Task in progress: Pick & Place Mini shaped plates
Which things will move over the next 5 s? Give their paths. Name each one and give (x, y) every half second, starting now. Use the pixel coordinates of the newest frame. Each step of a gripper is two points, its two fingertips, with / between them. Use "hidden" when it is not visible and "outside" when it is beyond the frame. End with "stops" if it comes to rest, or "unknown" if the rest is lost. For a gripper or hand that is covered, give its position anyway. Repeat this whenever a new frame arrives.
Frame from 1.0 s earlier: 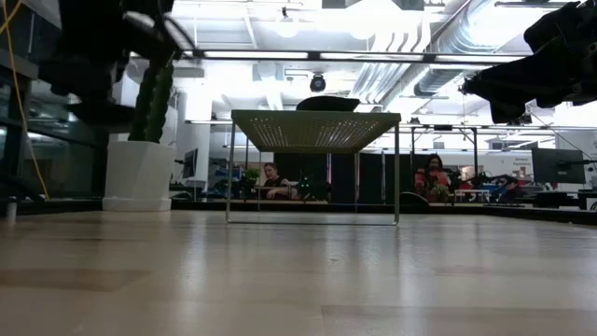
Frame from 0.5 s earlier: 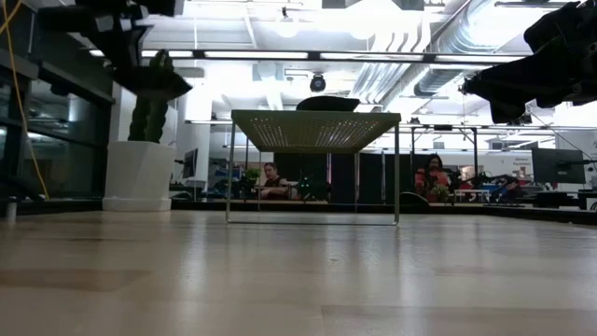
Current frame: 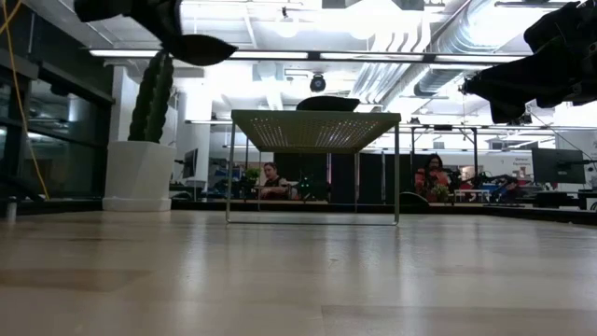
dark leaf-shaped mini plate: (200, 49) (249, 53) (298, 56) (322, 70) (327, 90) (328, 96) (328, 95) (326, 95) (322, 97) stops
robot's left gripper: (181, 50)/(181, 50) (234, 53)/(234, 53) (286, 56)/(286, 56) (300, 81)/(300, 81) (302, 99)/(302, 99) (303, 101)/(303, 101) (302, 100)/(299, 102) (307, 98)/(298, 104) (307, 94)/(291, 105) stops

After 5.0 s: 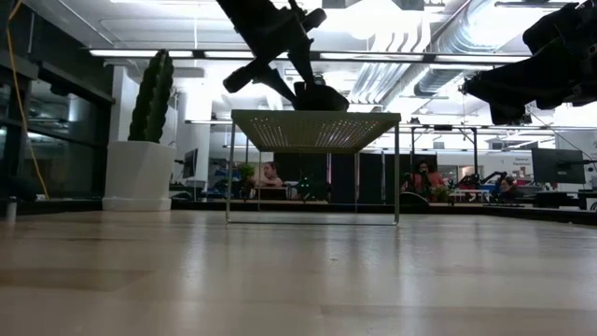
robot's left gripper: (310, 91)/(295, 103) (311, 91)/(296, 103) (308, 87)/(293, 99) (297, 80)/(283, 92) (263, 71)/(253, 77) (234, 35)/(230, 27) (187, 42)/(184, 37) (149, 28)/(146, 25) (149, 20)/(146, 18) (154, 62)/(151, 62) (152, 84)/(149, 85)

